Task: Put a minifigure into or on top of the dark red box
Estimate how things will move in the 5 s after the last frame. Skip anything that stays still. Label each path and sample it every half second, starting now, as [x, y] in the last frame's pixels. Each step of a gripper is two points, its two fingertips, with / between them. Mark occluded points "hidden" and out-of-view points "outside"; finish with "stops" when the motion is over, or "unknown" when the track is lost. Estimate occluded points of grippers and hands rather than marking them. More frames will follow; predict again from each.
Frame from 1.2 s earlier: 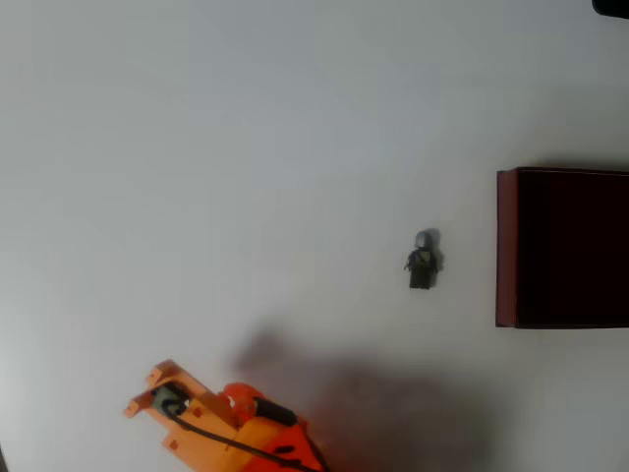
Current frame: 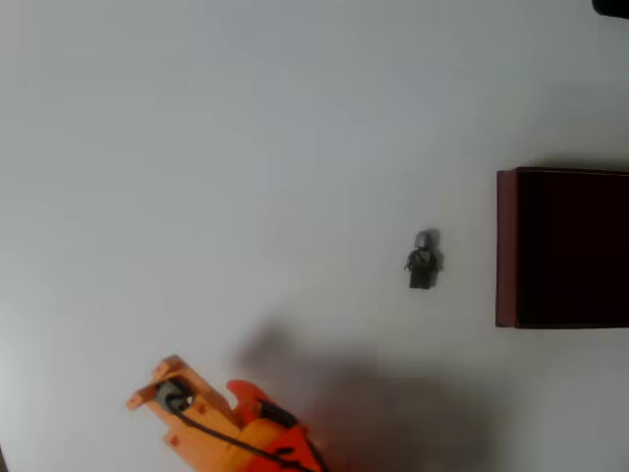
orange robot gripper: [229, 383]/[218, 396] [312, 335]/[282, 347] [377, 299]/[335, 309] [414, 281]/[372, 287] [443, 267]/[402, 269] [440, 264]/[405, 265] [436, 260]/[408, 261] [445, 257]/[422, 258] [506, 257]/[477, 260] [568, 256]/[532, 261] [464, 276]/[427, 291]

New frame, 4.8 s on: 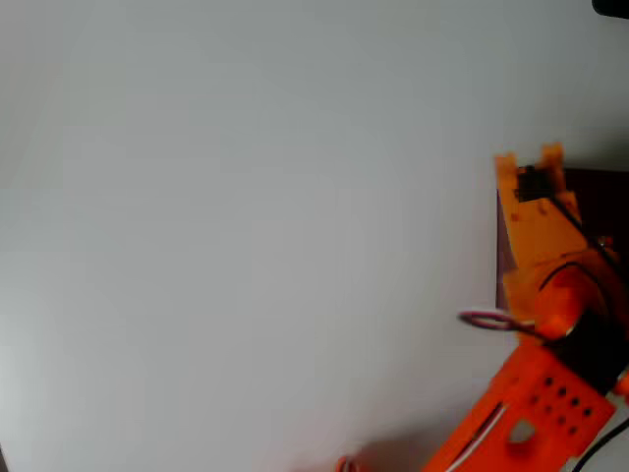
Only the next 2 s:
orange robot gripper: [603, 239]/[550, 251] [255, 330]/[241, 351] [136, 450]/[128, 462] stops

